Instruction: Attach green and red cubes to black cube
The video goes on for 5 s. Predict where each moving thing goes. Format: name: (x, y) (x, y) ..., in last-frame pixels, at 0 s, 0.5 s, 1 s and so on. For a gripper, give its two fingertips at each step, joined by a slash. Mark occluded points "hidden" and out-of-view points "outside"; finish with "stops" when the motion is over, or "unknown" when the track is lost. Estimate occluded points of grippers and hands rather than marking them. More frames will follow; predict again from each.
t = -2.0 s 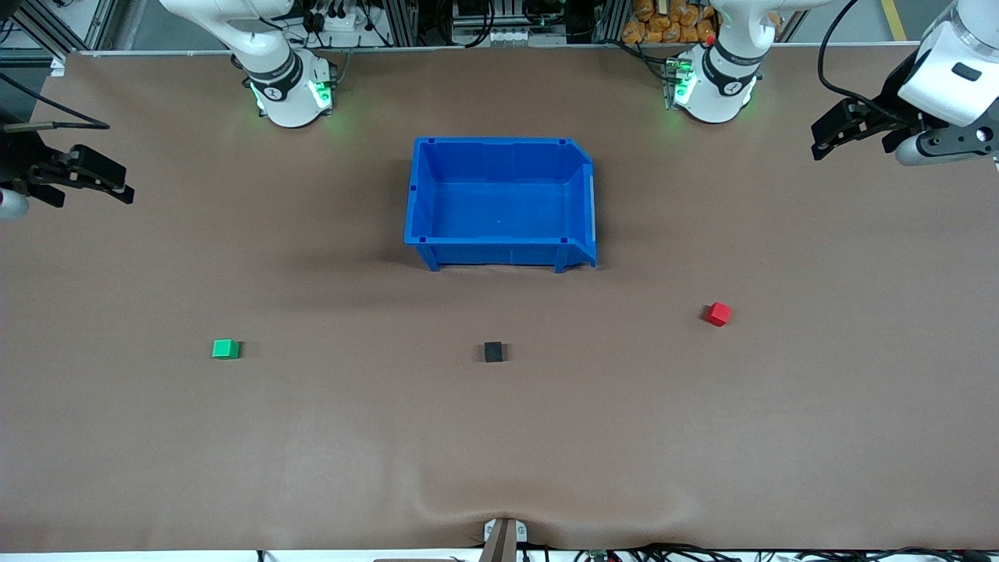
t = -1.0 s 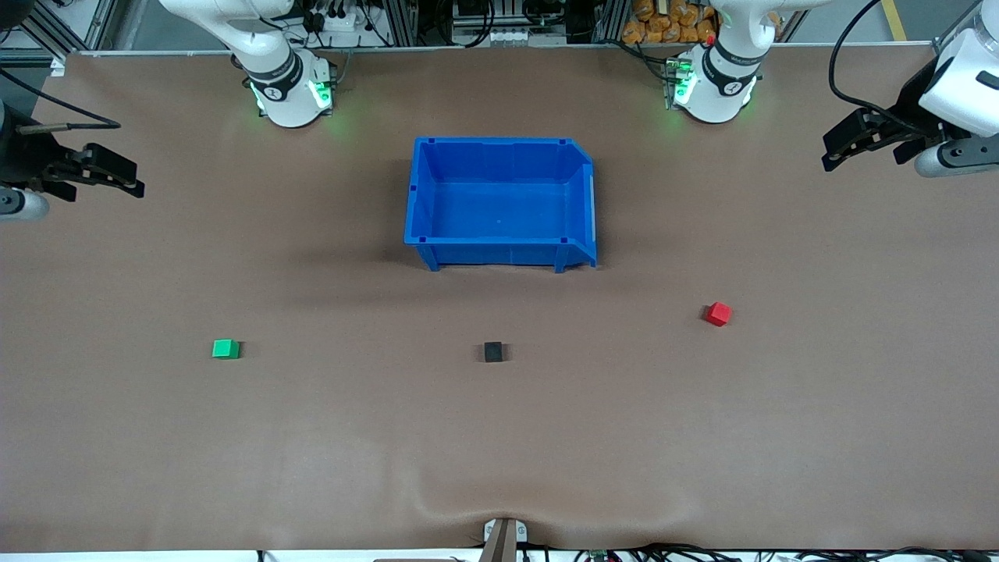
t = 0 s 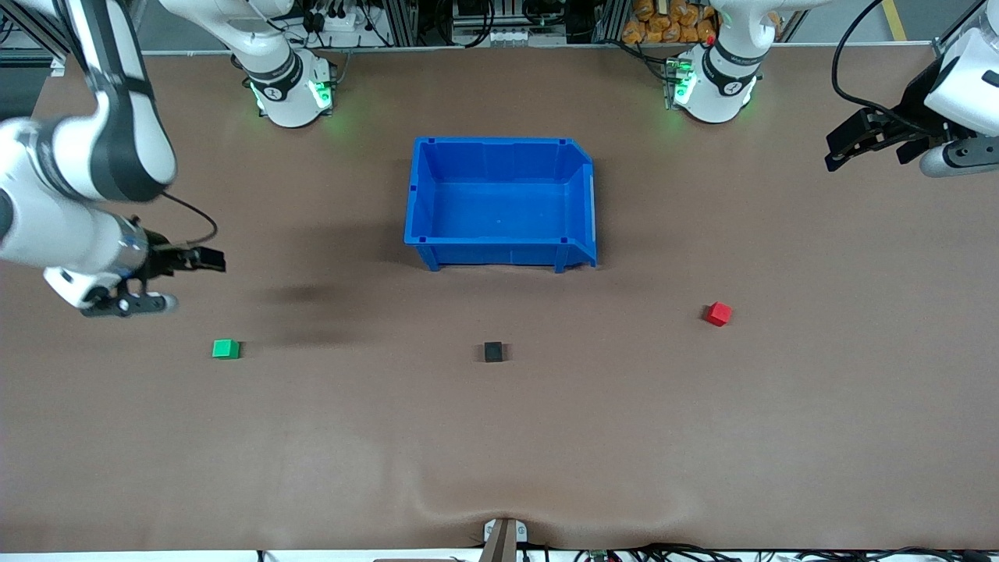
green cube: (226, 350) (226, 350) (226, 350) (226, 350) (226, 350) (226, 350) (227, 350) (237, 351) (258, 367) hidden hidden
robot's left gripper: (836, 171)/(904, 162) (829, 179)/(895, 170) (801, 197)/(863, 190) (777, 228)/(833, 217) (762, 257)/(809, 241) (741, 289)/(778, 264) (730, 308)/(757, 278) (722, 323)/(742, 291) (721, 326)/(738, 296) (722, 328)/(735, 303) (723, 326)/(730, 311)
robot's right gripper: (173, 269)/(221, 265) (204, 303)/(247, 301) (191, 331)/(233, 330) (204, 345)/(244, 344) (207, 342)/(247, 341) (210, 342)/(246, 341) (223, 343)/(240, 342) (229, 347)/(246, 341) (254, 370)/(268, 356) (334, 368)/(342, 351) (381, 368)/(384, 351)

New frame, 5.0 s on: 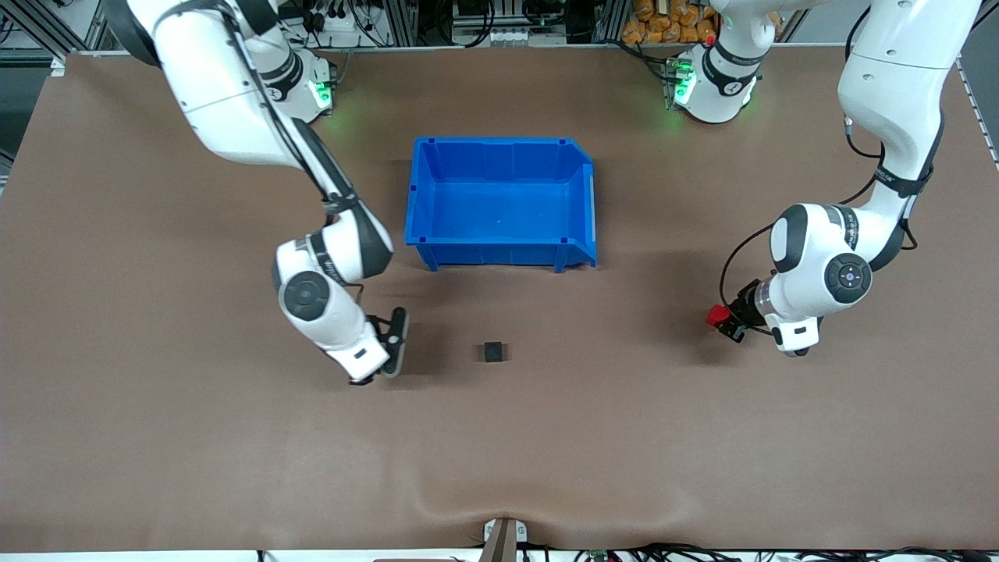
red cube: (718, 315) (713, 329) (690, 343) (648, 348) (613, 347) (588, 343) (561, 344) (530, 357) (514, 351) (515, 343) (514, 337)
robot's left gripper: (723, 325)/(731, 311) (719, 339)/(725, 323) (696, 353)/(699, 336) (651, 361)/(652, 343) (617, 353)/(618, 334) (592, 348)/(593, 329) (570, 351)/(570, 333) (534, 363)/(534, 346) (519, 359)/(521, 341) (521, 350)/(523, 333) (520, 342)/(523, 325)
robot's right gripper: (375, 370)/(379, 353) (416, 367)/(418, 350) (433, 363)/(435, 346) (455, 353)/(457, 336) (461, 356)/(464, 339) (470, 354)/(473, 336) (463, 367)/(469, 327) (402, 374)/(417, 331) (253, 393)/(287, 350) (131, 360)/(182, 325) (59, 309)/(120, 285)

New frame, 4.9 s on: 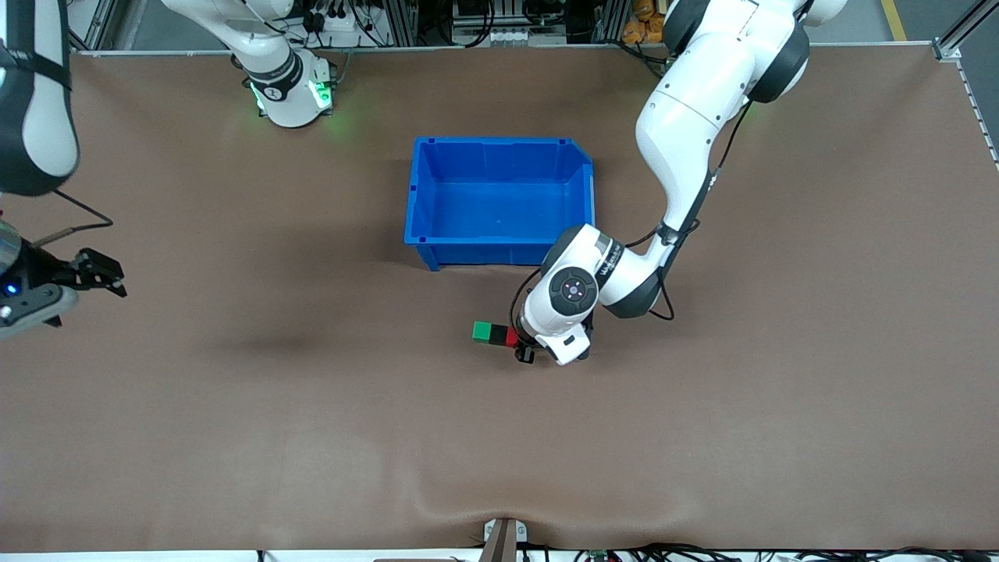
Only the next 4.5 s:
robot's left gripper: (520, 343)/(522, 326) (521, 342)/(524, 325) (518, 336)/(517, 319) (521, 352)/(523, 314) (565, 336)/(591, 293) (712, 280)/(763, 249) (780, 216)/(843, 201) (810, 145)/(875, 140) (825, 128)/(891, 122) (834, 136)/(902, 130)
robot's right gripper: (63, 321)/(122, 294) (68, 270)/(126, 253) (61, 223)/(120, 209) (56, 208)/(115, 197) (56, 184)/(114, 187) (53, 186)/(111, 189) (45, 175)/(106, 179) stops

